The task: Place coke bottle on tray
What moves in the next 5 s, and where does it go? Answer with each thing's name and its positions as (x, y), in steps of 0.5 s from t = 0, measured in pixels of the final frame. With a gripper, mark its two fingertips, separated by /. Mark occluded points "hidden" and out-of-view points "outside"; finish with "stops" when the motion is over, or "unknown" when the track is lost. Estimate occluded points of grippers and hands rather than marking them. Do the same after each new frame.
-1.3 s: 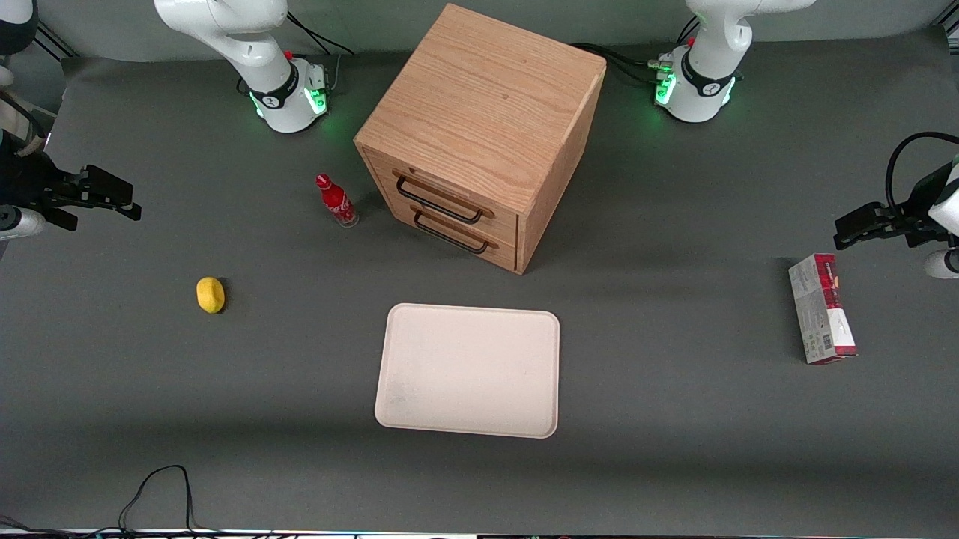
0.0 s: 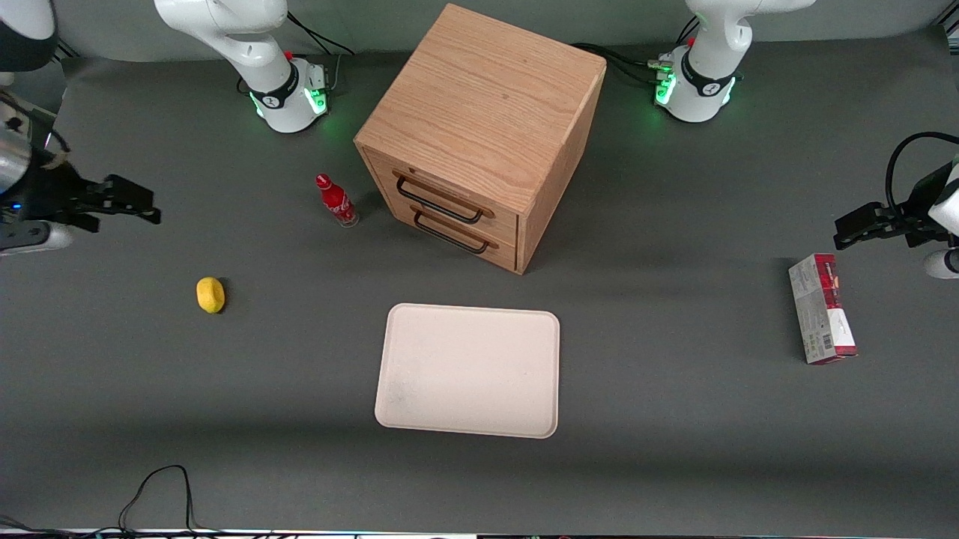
red coke bottle: (337, 201) (337, 201) (337, 201) (337, 201) (337, 201) (337, 201) (337, 201) (337, 201) (337, 201) (334, 198) (310, 189)
gripper: (102, 227)/(159, 219) (205, 182)/(262, 174) (235, 159)/(289, 151) (269, 164)/(316, 157) (289, 176)/(331, 170) (296, 186)/(336, 181) (299, 188)/(339, 182) (314, 188)/(335, 186) (318, 188)/(332, 187) (317, 183)/(331, 182) (292, 174)/(307, 173)

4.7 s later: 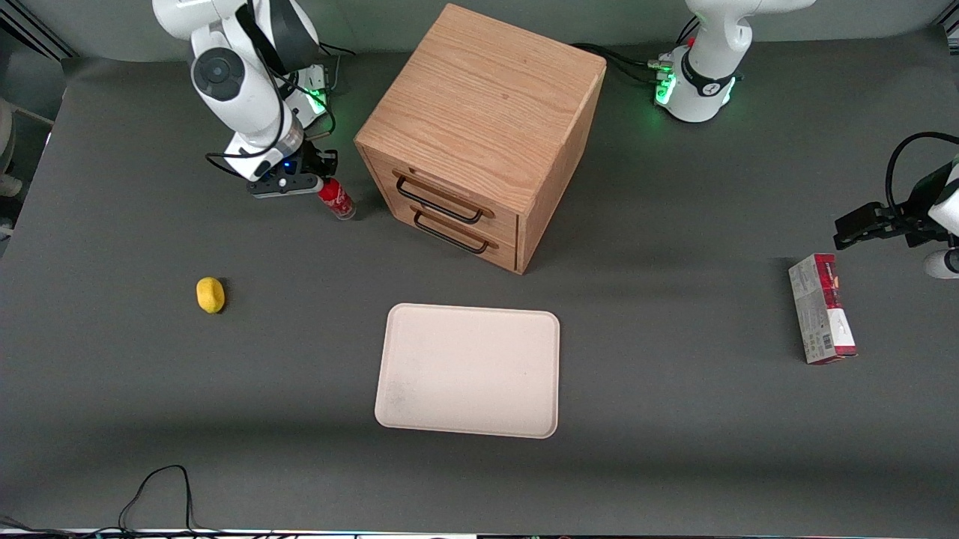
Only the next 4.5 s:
red coke bottle: (333, 196) (298, 190) (296, 248) (307, 303) (363, 352) (386, 377) (393, 379) stops
gripper: (313, 181)/(327, 179) (266, 169)/(282, 168) (219, 221)/(237, 222) (299, 308)/(315, 313) (357, 347)/(372, 353) (369, 367)/(383, 374) (376, 367)/(391, 376) (363, 362)/(403, 383) (333, 339)/(378, 359) (234, 285)/(286, 289)

